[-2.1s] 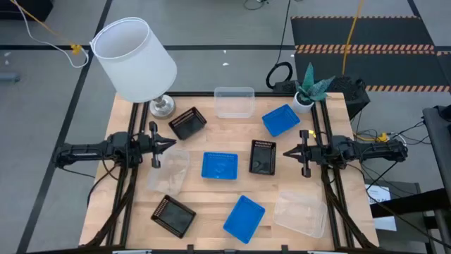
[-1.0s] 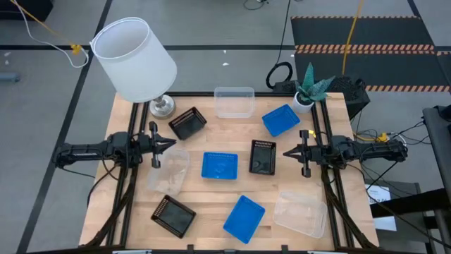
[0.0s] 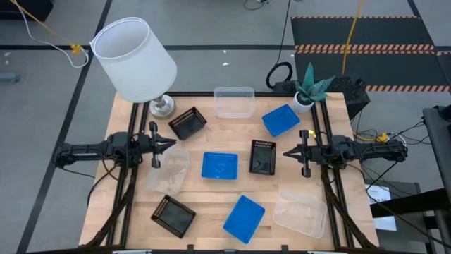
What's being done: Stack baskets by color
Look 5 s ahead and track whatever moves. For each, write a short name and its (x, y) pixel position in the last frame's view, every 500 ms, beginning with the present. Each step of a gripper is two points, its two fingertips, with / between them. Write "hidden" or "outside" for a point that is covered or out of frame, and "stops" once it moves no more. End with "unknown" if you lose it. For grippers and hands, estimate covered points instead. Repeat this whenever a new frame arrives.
robot's right gripper: (282, 156)/(282, 156) (282, 156)/(282, 156) (282, 156)/(282, 156) (282, 156)/(282, 156) (282, 156)/(282, 156) (282, 156)/(282, 156) (283, 155)/(283, 155) (285, 153)/(285, 153) (299, 139)/(299, 139) (303, 127)/(303, 127) (292, 125)/(292, 125)

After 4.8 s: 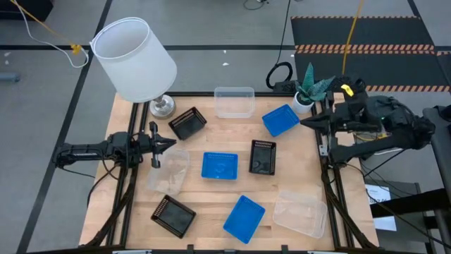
robot's left gripper: (176, 141)/(176, 143) (172, 137)/(172, 139) (165, 125)/(165, 127) (181, 128)/(181, 130) (197, 139)/(197, 141) stops
robot's right gripper: (298, 123)/(298, 123) (282, 129)/(282, 129) (276, 133)/(276, 133) (272, 135)/(272, 135) (263, 138)/(263, 138) (255, 141)/(255, 141) (254, 157)/(254, 157) (258, 168)/(259, 164) (256, 178)/(257, 170) (256, 175)/(256, 169) (257, 173)/(257, 172)

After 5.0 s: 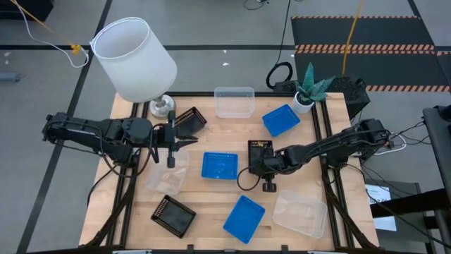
black plastic basket: (260, 157) (259, 159) (257, 160) (264, 158) (265, 156) (265, 155) (265, 155) (265, 155) (256, 153) (247, 152) (239, 152)
robot's left gripper: (198, 139)/(198, 140) (204, 141)/(204, 142) (207, 141)/(207, 143) (207, 141)/(207, 143) (207, 141)/(207, 143) (207, 141)/(207, 143) (206, 143)/(206, 145) (206, 142)/(206, 145) (206, 141)/(206, 146) (214, 142)/(213, 151) (227, 161)/(224, 171)
robot's right gripper: (257, 173)/(257, 172) (257, 170)/(257, 170) (258, 170)/(258, 170) (262, 170)/(262, 169) (259, 170)/(259, 168) (259, 171)/(259, 167) (261, 173)/(262, 166) (261, 172)/(261, 166) (260, 171)/(260, 170) (252, 163)/(252, 162) (248, 166)/(248, 165)

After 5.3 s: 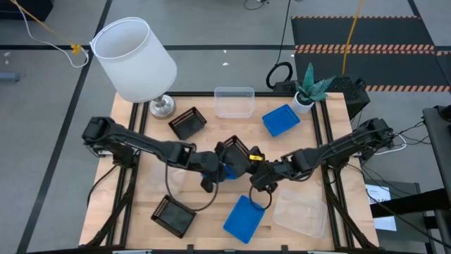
black plastic basket: (235, 156) (235, 158) (225, 147) (207, 131) (189, 115) (188, 115) (187, 116) (189, 117) (189, 118) (188, 120) (188, 122)
robot's left gripper: (233, 165)/(229, 174) (231, 169)/(229, 171) (223, 158)/(223, 159) (205, 129)/(205, 129) (193, 120)/(193, 120) (194, 121)/(194, 122) (196, 121)/(196, 121) (195, 122)/(196, 123) (197, 122)/(198, 123) (196, 122)/(197, 125) (198, 118)/(201, 125)
robot's right gripper: (246, 170)/(245, 169) (246, 171)/(246, 171) (243, 168)/(242, 163) (247, 157)/(248, 147) (250, 151)/(251, 143) stops

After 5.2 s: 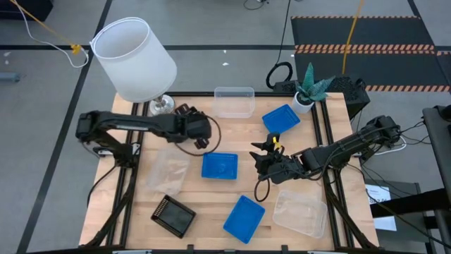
clear plastic container: (300, 214) (300, 214) (300, 214) (300, 214) (300, 214) (300, 214) (300, 214) (301, 213) (301, 212) (299, 206) (284, 181)
robot's left gripper: (198, 119)/(201, 125) (195, 127)/(198, 134) (193, 143)/(195, 151) (192, 148)/(194, 156) (192, 153)/(194, 161) stops
robot's right gripper: (250, 150)/(252, 143) (246, 159)/(248, 150) (251, 196)/(252, 186) (280, 230)/(280, 220) (294, 240)/(295, 231) (292, 238)/(293, 229) (295, 233)/(296, 226) (296, 229)/(297, 222) (296, 226)/(297, 223) (296, 223)/(296, 223) (284, 196)/(284, 196)

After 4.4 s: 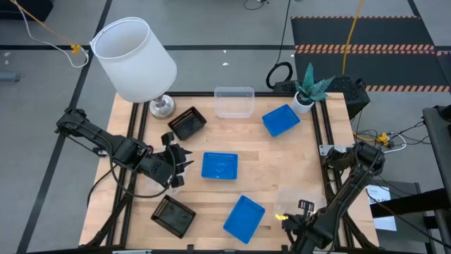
clear plastic container: (301, 210) (290, 189) (264, 147) (245, 106) (235, 83) (235, 88) (235, 93) (236, 93) (235, 95) (234, 97) (234, 99)
robot's right gripper: (296, 224)/(296, 224) (288, 204)/(288, 204) (266, 163)/(266, 163) (245, 119)/(245, 119) (238, 96)/(238, 96) (234, 106)/(234, 106) (234, 108)/(234, 107) (235, 108)/(235, 108) (235, 107)/(236, 105) (235, 107)/(235, 103) (232, 110)/(232, 102)

